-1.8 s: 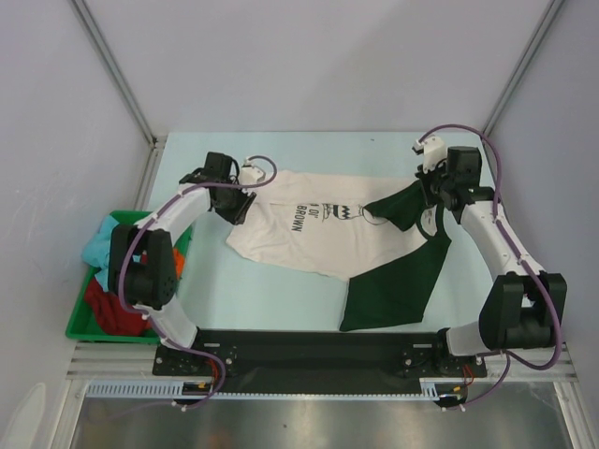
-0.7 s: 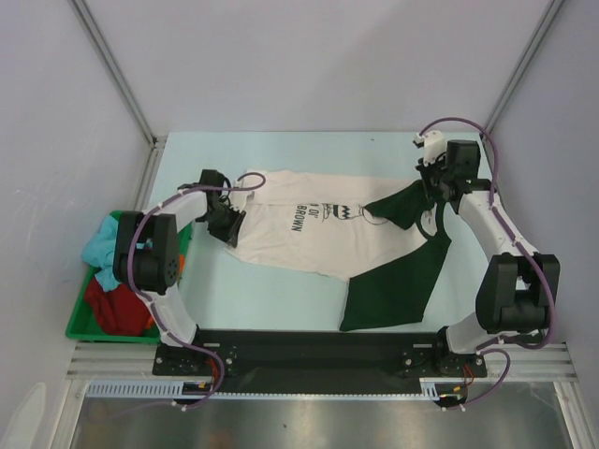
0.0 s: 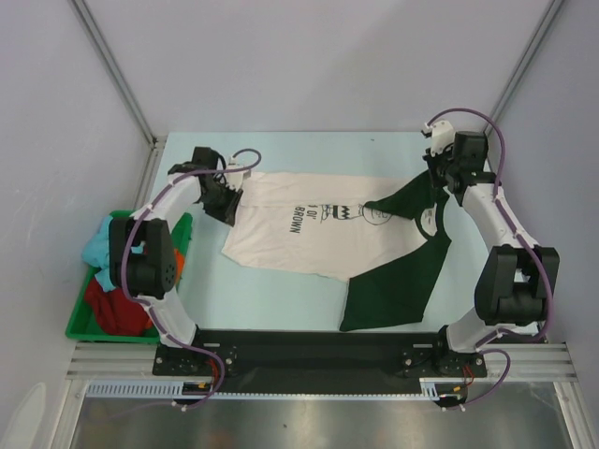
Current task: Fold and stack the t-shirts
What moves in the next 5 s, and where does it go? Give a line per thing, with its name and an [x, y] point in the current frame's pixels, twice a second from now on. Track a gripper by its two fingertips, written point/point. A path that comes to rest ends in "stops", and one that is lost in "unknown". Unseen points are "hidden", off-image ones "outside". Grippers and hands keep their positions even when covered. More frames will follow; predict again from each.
robot's left gripper: [229, 223]/[234, 226] [246, 223]/[250, 225] [252, 226]/[256, 229] [252, 226]/[256, 229] [252, 227]/[256, 230] [252, 227]/[256, 230] [252, 227]/[256, 230] [251, 229]/[255, 232] stops
robot's right gripper: [432, 172]/[432, 172] [426, 168]/[440, 162] [407, 207]/[415, 202] [407, 203]/[409, 202] [407, 207]/[413, 204] [407, 209]/[412, 206] [409, 209]/[409, 209] [392, 216]/[392, 216] [387, 229]/[387, 229] [373, 225]/[382, 217] [403, 252]/[412, 249]

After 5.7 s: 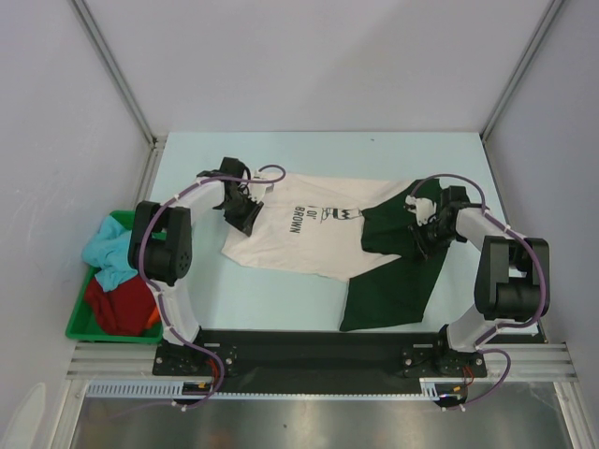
robot's left gripper: [246, 232]/[250, 235] [246, 231]/[250, 234] [246, 232]/[251, 235] [246, 232]/[251, 235] [247, 231]/[252, 234] [248, 231]/[252, 233] [249, 195]/[255, 199] [233, 182]/[241, 186] [227, 166]/[244, 172] [241, 176]/[253, 178] [250, 181]/[250, 181]
robot's right gripper: [415, 260]/[419, 258] [423, 255]/[423, 255] [416, 263]/[425, 259] [419, 261]/[421, 260] [420, 256]/[420, 256] [414, 261]/[414, 261] [427, 211]/[441, 208] [428, 194]/[440, 191] [432, 189]/[444, 187] [433, 193]/[441, 191] [435, 190]/[435, 190]

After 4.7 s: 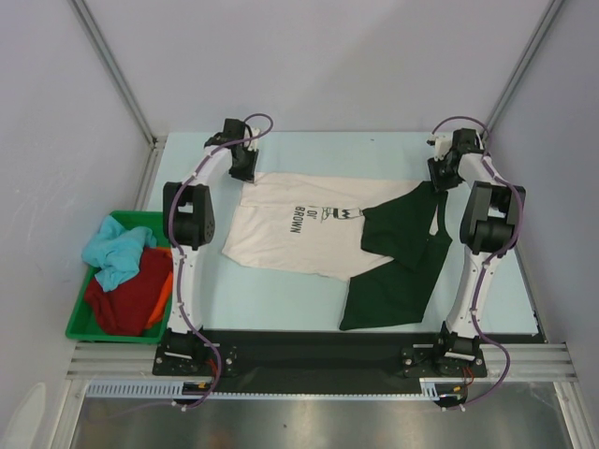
white t-shirt with dark green sleeves: [348, 239] [352, 233] [355, 216] stops
robot's left gripper: [247, 181]/[252, 182] [250, 180]/[250, 180] [249, 172]/[249, 172] [231, 157]/[249, 160] [219, 198]/[238, 203] [224, 231]/[239, 232] [236, 245]/[248, 244] [240, 241]/[246, 241] [235, 247]/[242, 246] stops
robot's right gripper: [434, 192]/[438, 191] [434, 183]/[434, 183] [434, 164]/[434, 164] [436, 159]/[453, 154] [453, 185]/[472, 181] [439, 248]/[454, 243] [440, 258]/[454, 253] stops

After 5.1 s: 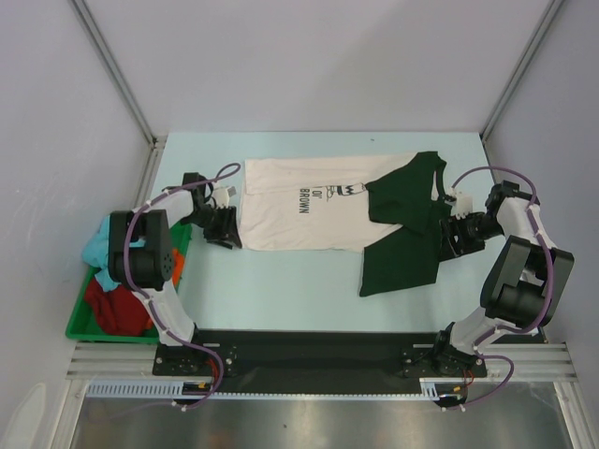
robot's right gripper: [439, 259]/[452, 255] [439, 258]/[453, 254] [439, 257]/[453, 253] [443, 275]/[455, 266] [432, 290]/[439, 273] [425, 292]/[429, 279] [434, 271]/[434, 271] [419, 281]/[421, 265] [407, 290]/[408, 275] [404, 290]/[404, 282] [406, 275]/[406, 275]

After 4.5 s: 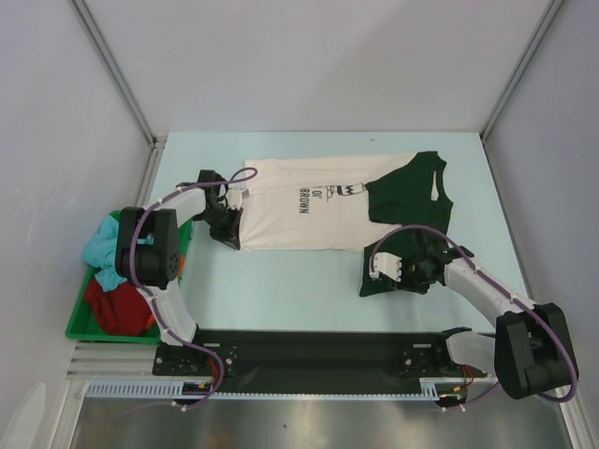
white t-shirt with dark green sleeves: [355, 214] [354, 213] [351, 208] [350, 207] [350, 207] [350, 207] [350, 207] [350, 206] [348, 204] [346, 200] [346, 199]
robot's left gripper: [239, 249]/[239, 249] [239, 249]/[239, 249] [239, 249]/[239, 249] [240, 249]/[240, 249] [240, 249]/[240, 249] [240, 249]/[240, 249] [240, 249]/[240, 249] [241, 248]/[241, 248] [245, 234]/[245, 234] [242, 233]/[242, 233] [243, 222]/[243, 222]
robot's right gripper: [404, 288]/[404, 282] [406, 273]/[406, 273] [397, 242]/[400, 233] [408, 239]/[413, 229] [404, 271]/[407, 260] [403, 266]/[406, 255] [405, 256]/[405, 256] [418, 223]/[418, 223] [435, 218]/[435, 218] [445, 203]/[445, 203] [438, 181]/[438, 181]

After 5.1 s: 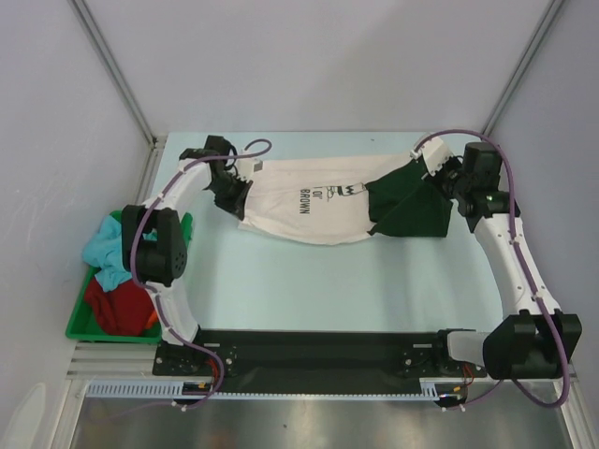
white t-shirt with dark green sleeves: [346, 198] [345, 193] [344, 189] stops
robot's left gripper: [243, 218]/[243, 218] [243, 206]/[243, 206] [238, 200]/[238, 200] [235, 189]/[239, 190] [243, 192]/[248, 194] [248, 207]/[252, 208] [247, 207]/[251, 208] [247, 207]/[250, 208] [247, 207]/[250, 208] [245, 204]/[248, 206] [239, 198]/[245, 203]
robot's right gripper: [438, 176]/[438, 176] [440, 152]/[440, 152] [432, 139]/[432, 139] [418, 139]/[430, 130] [397, 163]/[410, 154] [393, 179]/[404, 171] [394, 183]/[405, 175] [397, 182]/[400, 180] [394, 158]/[394, 158] [377, 152]/[387, 146] [413, 174]/[426, 169]

